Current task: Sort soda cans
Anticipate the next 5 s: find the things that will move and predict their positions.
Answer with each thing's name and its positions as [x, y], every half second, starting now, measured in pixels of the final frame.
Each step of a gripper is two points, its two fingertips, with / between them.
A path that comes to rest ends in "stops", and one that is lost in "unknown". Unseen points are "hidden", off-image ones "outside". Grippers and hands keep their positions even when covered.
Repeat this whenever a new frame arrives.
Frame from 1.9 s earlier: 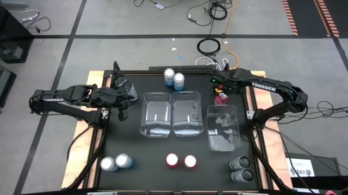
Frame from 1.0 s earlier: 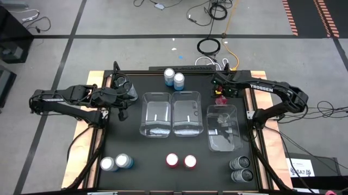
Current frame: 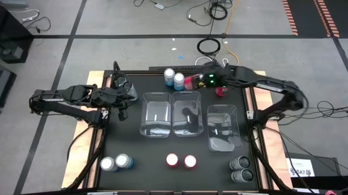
red soda can: [193, 82] [182, 97] [180, 102] [180, 104] stops
robot's left gripper: [135, 98]/[136, 102] [135, 98]/[136, 102] [135, 98]/[136, 102] [140, 107]/[140, 111] stops
robot's right gripper: [192, 81]/[201, 80] [180, 98]/[189, 93] [176, 104]/[185, 99] [174, 105]/[184, 100] [174, 104]/[184, 98] [196, 88]/[208, 84] [220, 83]/[233, 82] [219, 87]/[231, 87] [219, 83]/[230, 84] [218, 85]/[229, 85] [218, 86]/[228, 86]

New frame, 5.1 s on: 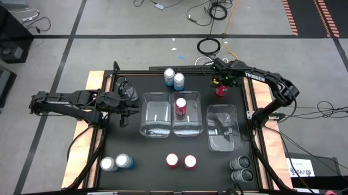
red soda can: [222, 88] [215, 87] [208, 87] [199, 97] [192, 105] stops
robot's right gripper: [219, 86]/[228, 86] [217, 84]/[227, 84] [207, 85]/[216, 85] [195, 99]/[205, 95] [188, 107]/[196, 101] [187, 109]/[194, 101] [187, 107]/[195, 100] [187, 108]/[195, 100] [187, 107]/[197, 98] [191, 103]/[203, 97] [213, 123]/[228, 119]

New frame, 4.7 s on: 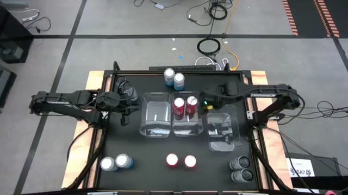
robot's right gripper: [203, 108]/[217, 103] [216, 129]/[232, 126] [218, 137]/[233, 135] [216, 137]/[229, 136] [214, 134]/[227, 132] [212, 135]/[222, 134] [216, 131]/[221, 131] [216, 130]/[219, 130] [226, 144]/[227, 144] [226, 156]/[226, 156] [228, 154]/[228, 154]

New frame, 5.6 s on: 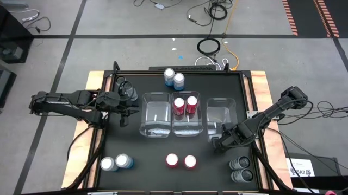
clear plastic bin: [223, 121] [223, 117] [222, 114] stops
robot's right gripper: [225, 146]/[225, 146] [225, 139]/[225, 139] [225, 137]/[225, 137] [223, 136]/[223, 136] [220, 130]/[220, 130] [223, 128]/[228, 127] [219, 134]/[234, 131] [226, 150]/[242, 147] [233, 160]/[249, 158] [237, 164]/[253, 162] [235, 165]/[251, 163]

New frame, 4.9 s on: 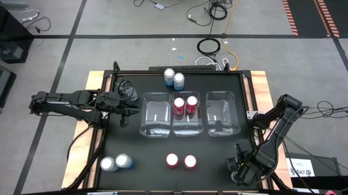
clear plastic bin: [222, 114] [222, 114] [222, 114] [222, 105] [221, 103] [221, 103] [220, 102] stops
silver soda can: [240, 163] [239, 164] [233, 157] [222, 128] [222, 111] [224, 99] [216, 94] [211, 92] stops
robot's right gripper: [235, 165]/[251, 163] [237, 165]/[248, 163] [237, 159]/[247, 158] [227, 128]/[236, 128] [226, 109]/[234, 109] [227, 97]/[236, 97] [215, 92]/[224, 91] [211, 92]/[220, 91] [207, 90]/[217, 88] [207, 88]/[217, 86] [214, 95]/[226, 93]

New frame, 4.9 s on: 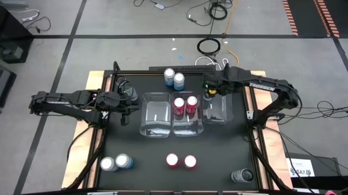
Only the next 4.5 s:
clear plastic bin: [218, 102] [218, 102] [217, 102] [217, 106] [218, 111] stops
silver soda can: [209, 91] [209, 91] [209, 91] [209, 95] [209, 99] stops
robot's right gripper: [213, 93]/[225, 90] [208, 109]/[219, 109] [209, 117]/[220, 116] [210, 123]/[221, 121] [211, 129]/[222, 127] [213, 126]/[224, 125] [224, 139]/[236, 138] [238, 164]/[251, 162] [239, 172]/[252, 168] [241, 174]/[253, 170]

